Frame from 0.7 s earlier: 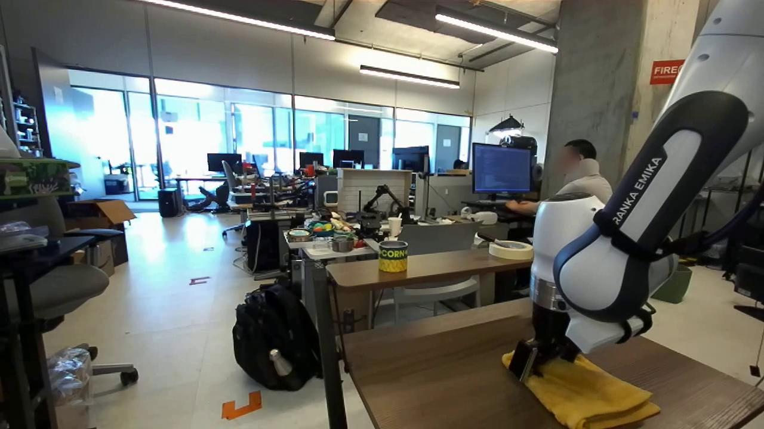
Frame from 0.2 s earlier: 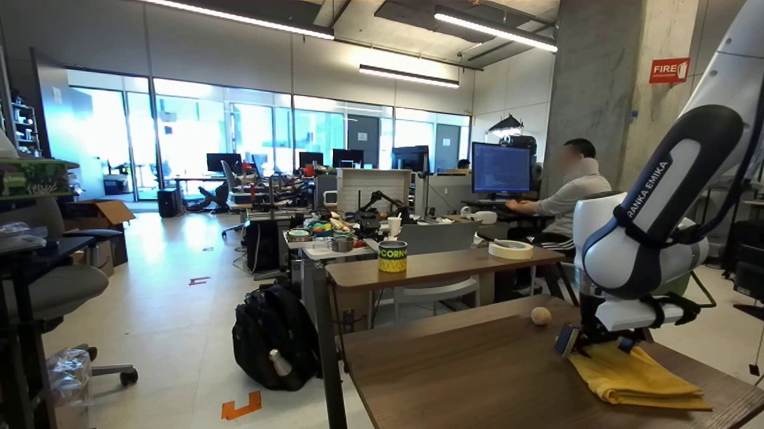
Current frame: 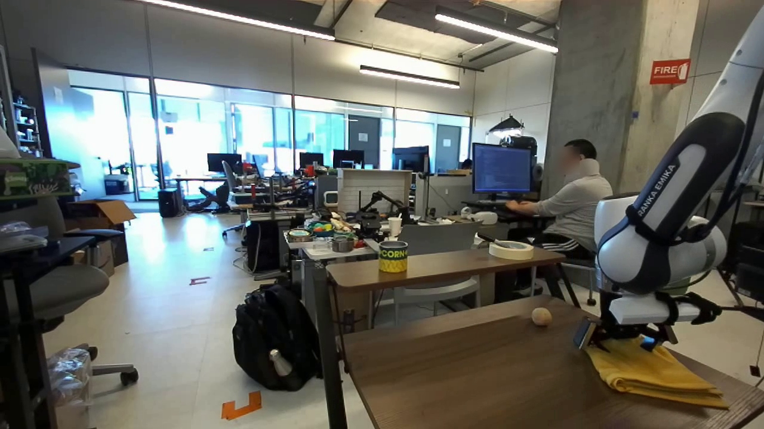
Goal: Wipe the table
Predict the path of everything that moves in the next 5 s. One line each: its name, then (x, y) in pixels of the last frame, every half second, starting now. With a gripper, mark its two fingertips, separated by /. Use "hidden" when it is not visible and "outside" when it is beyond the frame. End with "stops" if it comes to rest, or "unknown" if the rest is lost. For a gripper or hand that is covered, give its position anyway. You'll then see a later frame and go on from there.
yellow folded cloth: (648, 371) (598, 371) (537, 384) (534, 381) (538, 378) (545, 380) (553, 383) (564, 401) (563, 401) (516, 370) (469, 350)
gripper: (646, 362)/(601, 366) (623, 361)/(577, 359) (532, 376)/(489, 379) (541, 372)/(496, 370) (555, 373)/(507, 364) (549, 369)/(504, 367) (542, 365)/(506, 372) (563, 383)/(539, 406) (573, 393)/(547, 414) (519, 366)/(482, 366) (475, 331)/(439, 319)

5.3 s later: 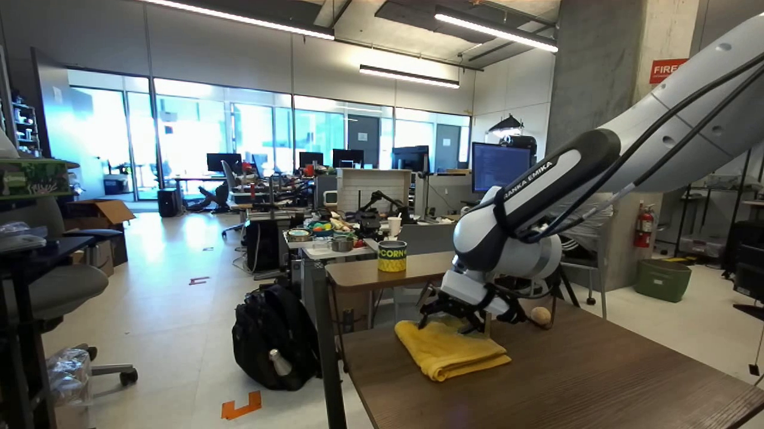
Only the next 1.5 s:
yellow folded cloth: (450, 348) (439, 365) (485, 363) (545, 356)
gripper: (459, 343)/(422, 329) (442, 360)/(402, 347) (505, 368)/(461, 364) (553, 344)/(510, 335)

